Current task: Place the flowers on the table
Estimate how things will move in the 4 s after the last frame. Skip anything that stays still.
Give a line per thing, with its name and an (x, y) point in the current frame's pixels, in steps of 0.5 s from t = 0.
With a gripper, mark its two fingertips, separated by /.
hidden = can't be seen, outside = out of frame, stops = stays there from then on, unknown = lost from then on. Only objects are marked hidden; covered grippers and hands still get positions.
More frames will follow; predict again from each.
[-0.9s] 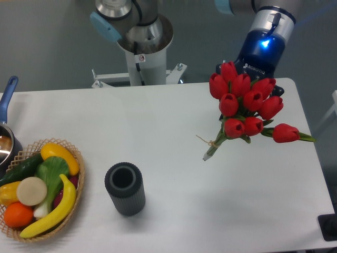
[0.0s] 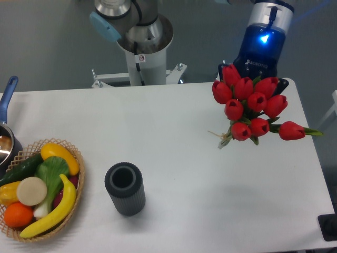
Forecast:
red tulip bouquet: (251, 109) (246, 114) (231, 121) (218, 134) (212, 152) (209, 162) (201, 171) stops
gripper: (248, 123)/(230, 117) (252, 117)/(234, 114) (240, 108)/(225, 105) (227, 124)/(214, 119) (223, 145)/(211, 139) (219, 155)/(209, 149) (219, 163)/(204, 154) (232, 163)/(205, 150) (250, 148)/(219, 133)

